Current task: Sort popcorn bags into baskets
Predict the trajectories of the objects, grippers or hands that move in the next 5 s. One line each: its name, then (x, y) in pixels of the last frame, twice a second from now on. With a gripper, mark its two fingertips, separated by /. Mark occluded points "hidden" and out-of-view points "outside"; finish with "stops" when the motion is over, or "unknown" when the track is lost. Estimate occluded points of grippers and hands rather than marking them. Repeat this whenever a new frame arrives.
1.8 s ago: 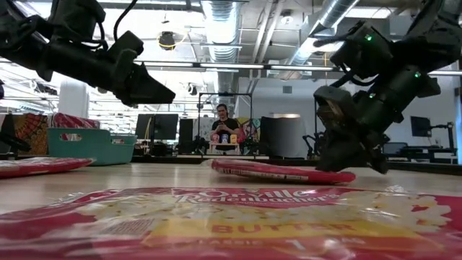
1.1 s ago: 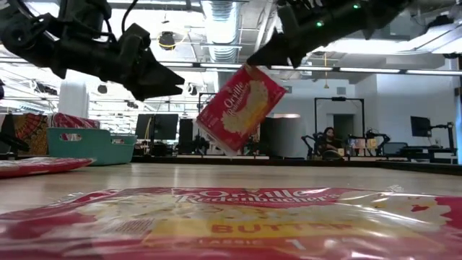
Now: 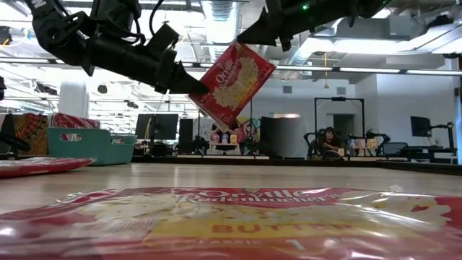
red popcorn bag: (232, 86) (178, 89) (110, 103) (99, 118) (94, 132) (87, 134) stops
robot's left gripper: (208, 90)/(209, 90) (160, 86)/(160, 86) (95, 96)/(96, 96) (85, 111)/(86, 112) (77, 121)/(78, 122) (75, 121)/(78, 121) (75, 110)/(83, 111) (114, 91)/(120, 90) (168, 62)/(167, 55) (181, 61)/(178, 54) (184, 77)/(181, 70)
robot's right gripper: (238, 39)/(239, 39) (250, 67)/(256, 72) (253, 74)/(264, 81) (255, 77)/(264, 83) (260, 85)/(269, 89) (261, 86)/(270, 90) (261, 86)/(270, 91) (282, 105)/(292, 109) outside outside outside

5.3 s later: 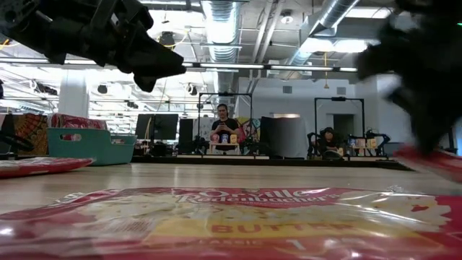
red popcorn bag: (449, 165) (365, 137) (281, 109) (230, 86) (228, 64) (230, 18) (249, 16) (265, 62) (269, 91) (246, 71) (227, 65)
robot's left gripper: (187, 67)/(184, 60) (192, 92)/(188, 83) (194, 121)/(197, 116) (217, 88)/(217, 88) (216, 56)/(216, 56) (216, 17)/(216, 17) (235, 18)/(235, 18) (227, 57)/(226, 50) (246, 40)/(239, 26) (259, 53)/(255, 40) (250, 58)/(250, 58)
robot's right gripper: (437, 166)/(436, 165) (269, 64)/(269, 65) (251, 49)/(251, 49) (248, 44)/(250, 47) (276, 56)/(291, 67) (268, 24)/(276, 50) (259, 33)/(260, 42) (293, 89)/(293, 90) (300, 100)/(300, 101) (287, 77)/(286, 79) (274, 86)/(275, 89)

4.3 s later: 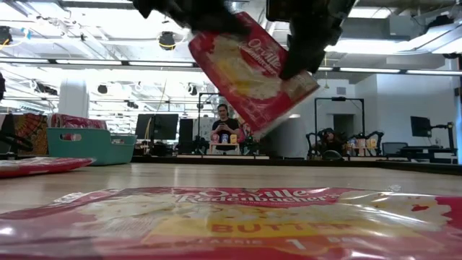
red popcorn bag: (253, 73) (234, 67) (215, 61) (201, 60) (207, 80) (207, 79) (172, 92) (128, 110) (106, 121) (97, 129) (90, 135)
robot's left gripper: (258, 49)/(251, 32) (254, 50)/(254, 49) (223, 54)/(223, 54) (189, 39)/(189, 39) (190, 53)/(190, 50) (200, 76)/(198, 70) (194, 80)/(194, 79) (131, 100)/(131, 100) (103, 110)/(103, 110) (95, 122)/(96, 122) (94, 119)/(103, 121)
robot's right gripper: (285, 77)/(285, 79) (285, 84)/(284, 87) (267, 93)/(275, 94) (234, 52)/(236, 68) (228, 79)/(228, 80) (231, 81)/(231, 82) (229, 73)/(230, 81) (230, 83)/(236, 93) stops

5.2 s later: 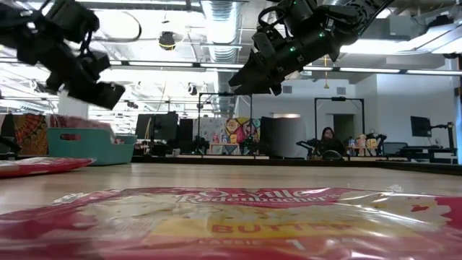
red popcorn bag: (242, 222) (242, 222) (242, 222) (242, 222) (242, 223) (248, 218) (258, 176) (234, 98) (234, 101) (233, 121) (227, 133)
robot's left gripper: (104, 103)/(112, 107) (126, 97)/(130, 98) (153, 98)/(150, 95) (145, 72)/(136, 61) (149, 75)/(143, 68) (147, 87)/(142, 81) (150, 86)/(146, 81) (165, 83)/(159, 74) (196, 87)/(193, 80) (204, 102)/(204, 102) (191, 116)/(190, 116)
robot's right gripper: (230, 83)/(236, 93) (207, 93)/(215, 106) (204, 89)/(205, 116) (367, 112)/(338, 147) (350, 144)/(332, 160) (375, 243)/(338, 237) (303, 150)/(303, 150) (277, 69)/(277, 69) (272, 70)/(271, 70) (265, 79)/(267, 73) (274, 100)/(277, 97)

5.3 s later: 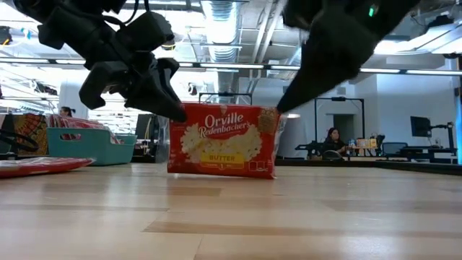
red popcorn bag: (223, 141) (218, 116) (212, 90) (209, 87) (197, 94) (139, 96) (103, 106) (102, 123) (100, 130) (97, 134) (97, 136)
robot's left gripper: (190, 115)/(189, 116) (190, 111)/(190, 112) (183, 66)/(182, 66) (179, 59)/(179, 59) (172, 70)/(172, 70) (110, 68)/(111, 68) (94, 87)/(94, 87) (93, 107)/(94, 108) (90, 117)/(91, 118) (81, 120)/(83, 120) (86, 118)/(90, 120)
robot's right gripper: (279, 112)/(283, 112) (263, 127)/(274, 132) (253, 111)/(262, 117) (258, 116)/(258, 116) (263, 120)/(266, 120) (265, 122)/(269, 123) (263, 122)/(267, 123) (262, 121)/(267, 122) (250, 108)/(254, 110) (226, 87)/(230, 92) (224, 85)/(227, 90)

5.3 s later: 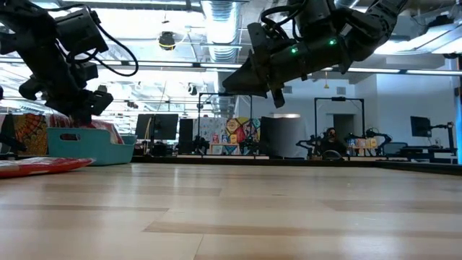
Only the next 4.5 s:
red popcorn bag: (27, 167) (27, 167) (27, 167) (44, 167) (61, 167) (78, 167) (78, 167) (69, 165) (115, 160) (136, 165)
robot's left gripper: (85, 119)/(91, 121) (103, 100)/(112, 102) (104, 99)/(108, 97) (63, 134)/(64, 134) (50, 170)/(48, 174) (143, 127)/(145, 128) (118, 150)/(117, 155) (111, 168)/(109, 168) (139, 144)/(139, 144) (160, 107)/(160, 107)
robot's right gripper: (223, 84)/(226, 90) (223, 85)/(227, 91) (223, 83)/(226, 88) (222, 82)/(226, 87) (222, 83)/(226, 88) (221, 80)/(225, 86) (201, 108)/(206, 115) (190, 114)/(195, 121) (194, 127)/(199, 133) (199, 138)/(213, 149)

